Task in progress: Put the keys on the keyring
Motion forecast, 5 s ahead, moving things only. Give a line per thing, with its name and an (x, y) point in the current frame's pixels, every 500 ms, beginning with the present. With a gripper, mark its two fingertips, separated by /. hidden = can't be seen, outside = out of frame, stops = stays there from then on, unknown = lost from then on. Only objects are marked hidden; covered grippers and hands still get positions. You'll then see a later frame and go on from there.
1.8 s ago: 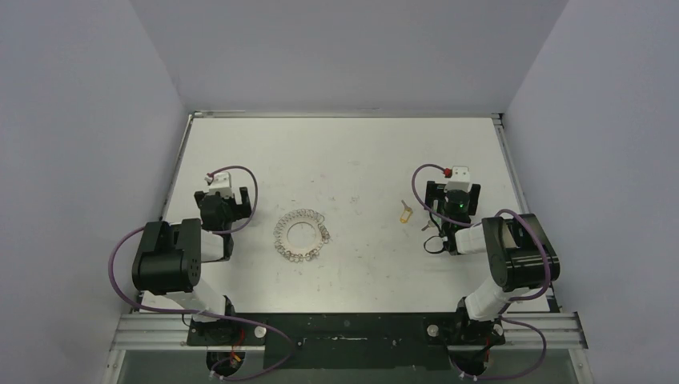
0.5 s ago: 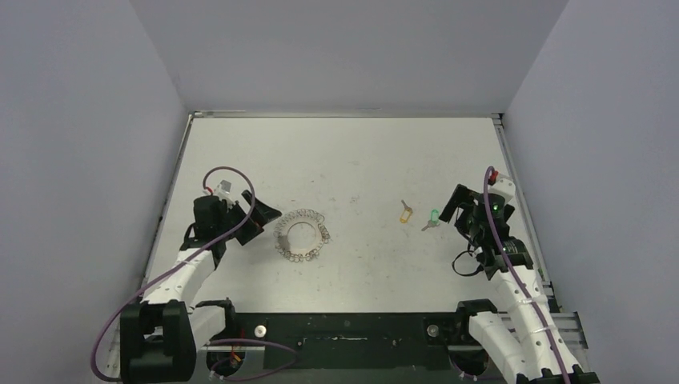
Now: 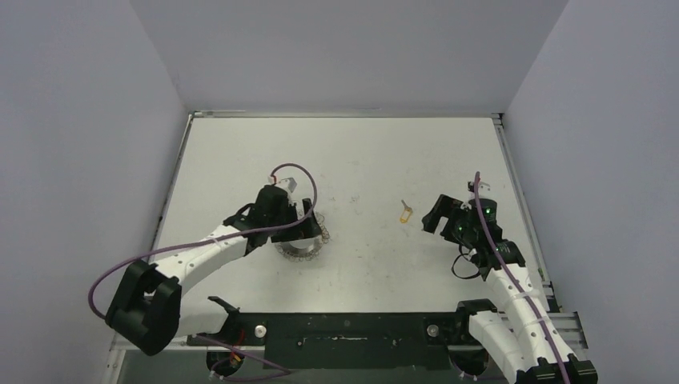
metal disc with keyrings: (301, 234) (301, 234) (324, 244) (339, 250) stops
robot's left gripper: (293, 235)/(320, 231) (314, 235)/(341, 240) (341, 251)/(369, 263) (289, 241)/(315, 238) (304, 253)/(316, 250) (321, 232)/(327, 231) (288, 242)/(314, 240) (293, 262)/(309, 257) (310, 251)/(320, 249) (294, 238)/(315, 238) (278, 253)/(300, 252)
robot's right gripper: (423, 219)/(453, 229) (415, 230)/(442, 238) (409, 231)/(436, 239) (377, 248)/(404, 248) (345, 260)/(371, 252) (344, 274)/(369, 262) (359, 254)/(388, 247) (363, 259)/(369, 258) (351, 270)/(354, 270) (350, 261)/(365, 258) (359, 254)/(382, 251)

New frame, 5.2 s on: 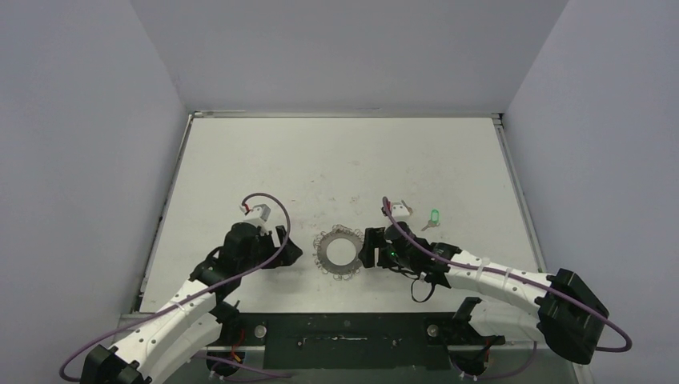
metal disc with keyrings: (341, 251) (341, 251) (341, 251) (339, 255) (339, 256) (340, 256) (338, 257) (334, 258) (331, 259) (330, 263) (330, 266)
robot's left gripper: (280, 253)/(301, 251) (298, 259)/(314, 258) (316, 261)/(325, 262) (309, 258)/(314, 259) (299, 254)/(316, 256) (314, 257)/(320, 258) (308, 257)/(310, 257) (294, 257)/(309, 259) (293, 261)/(309, 263) stops
robot's right gripper: (360, 256)/(382, 252) (358, 263)/(378, 259) (360, 263)/(365, 262) (350, 277)/(352, 276) (351, 249)/(369, 246) (358, 258)/(367, 257) (355, 259)/(366, 258) (354, 254)/(370, 253) (344, 260)/(354, 260) (350, 264)/(360, 263) (350, 267)/(367, 264)

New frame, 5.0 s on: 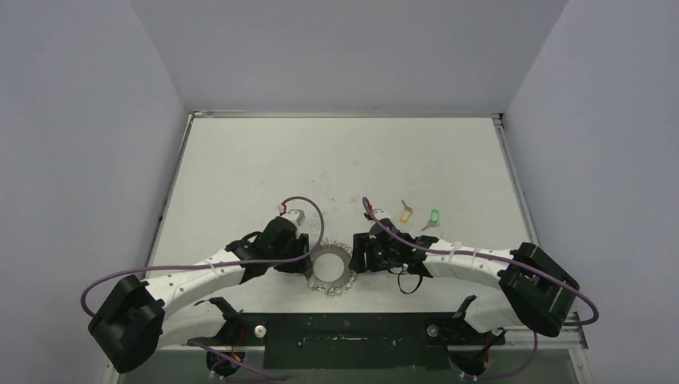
metal disc with keyrings: (330, 266) (334, 267) (335, 271) (333, 282) (333, 283) (331, 280) (330, 277) (331, 272) (332, 267) (333, 262) (334, 261)
robot's left gripper: (297, 264)/(310, 265) (305, 266)/(312, 267) (308, 267)/(311, 268) (304, 265)/(312, 265) (303, 270)/(310, 271) (306, 269)/(313, 269) (299, 270)/(310, 271) (316, 251)/(322, 251) (324, 232)/(336, 234) (295, 260)/(310, 262) (305, 262)/(312, 262)
robot's right gripper: (350, 267)/(368, 264) (351, 265)/(361, 263) (355, 261)/(359, 260) (358, 253)/(372, 251) (357, 263)/(367, 262) (349, 259)/(353, 259) (349, 258)/(360, 256) (353, 277)/(358, 277) (354, 276)/(368, 274) (359, 265)/(373, 265) (353, 273)/(358, 273)

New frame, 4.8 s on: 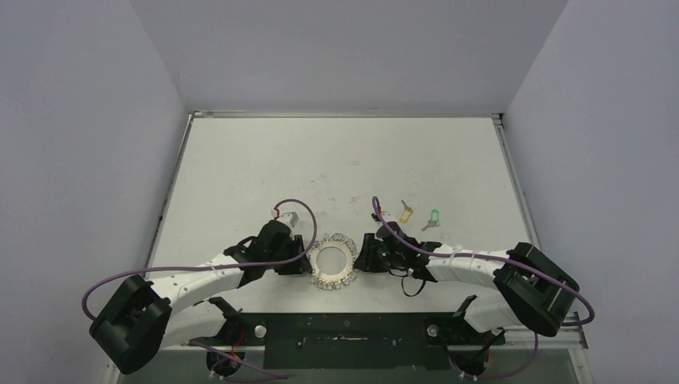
metal disc with keyrings: (332, 261) (337, 260) (337, 260) (337, 259) (337, 254) stops
robot's left gripper: (301, 267)/(310, 267) (304, 250)/(313, 250) (300, 257)/(313, 258) (303, 267)/(311, 267) (308, 250)/(314, 250) (301, 248)/(312, 249) (314, 258)/(322, 259) (322, 266)/(330, 268) (326, 267)/(330, 268) (326, 265)/(328, 266) (325, 253)/(327, 254)
robot's right gripper: (354, 266)/(360, 266) (346, 282)/(356, 281) (352, 271)/(370, 270) (355, 270)/(364, 269) (347, 281)/(354, 281) (344, 274)/(356, 273) (347, 273)/(359, 271) (348, 271)/(360, 269) (350, 272)/(363, 270) (351, 272)/(363, 270) (350, 262)/(364, 255)

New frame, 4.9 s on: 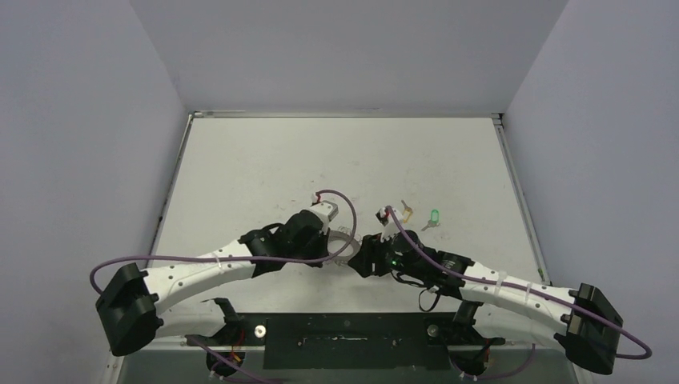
metal disc with keyrings: (338, 247) (334, 260) (332, 271) (335, 281) (335, 289) (334, 286) stops
robot's left gripper: (325, 254)/(327, 255) (324, 258)/(325, 260) (330, 262)/(331, 263) (333, 270)/(333, 273) (333, 274)/(333, 276) (332, 272)/(333, 274) (327, 268)/(329, 276) (323, 263)/(325, 272) (329, 268)/(331, 277) (332, 270)/(333, 274) (331, 268)/(332, 271)
robot's right gripper: (349, 262)/(364, 256) (345, 253)/(357, 236) (337, 265)/(342, 247) (341, 266)/(343, 252) (337, 277)/(337, 263) (333, 278)/(332, 272) (333, 276)/(333, 273) (333, 274)/(333, 271) (333, 275)/(332, 272) (333, 274)/(332, 271) (333, 279)/(334, 255)

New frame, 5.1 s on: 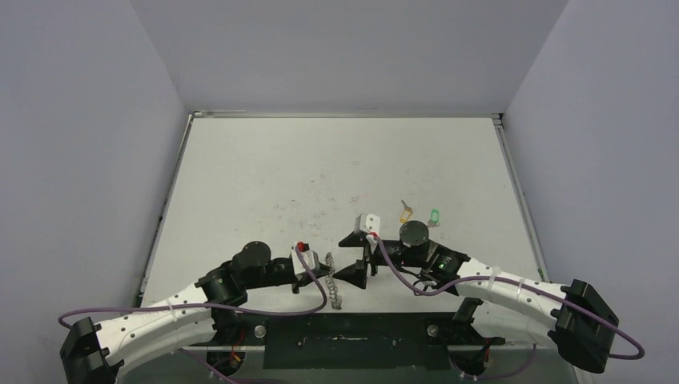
key with yellow tag: (406, 212) (406, 212) hidden hidden (405, 213) (405, 213) (403, 211) (390, 215) (367, 232) (357, 260) (346, 274)
robot's right gripper: (333, 274)/(338, 244) (342, 245)/(362, 220) (363, 226)/(393, 216) (405, 215)/(432, 218) (404, 213)/(418, 217) (408, 210)/(413, 211) (409, 209)/(411, 209) (400, 203)/(402, 203) (371, 223)/(373, 222) (358, 251)/(359, 249) (342, 268)/(344, 266)

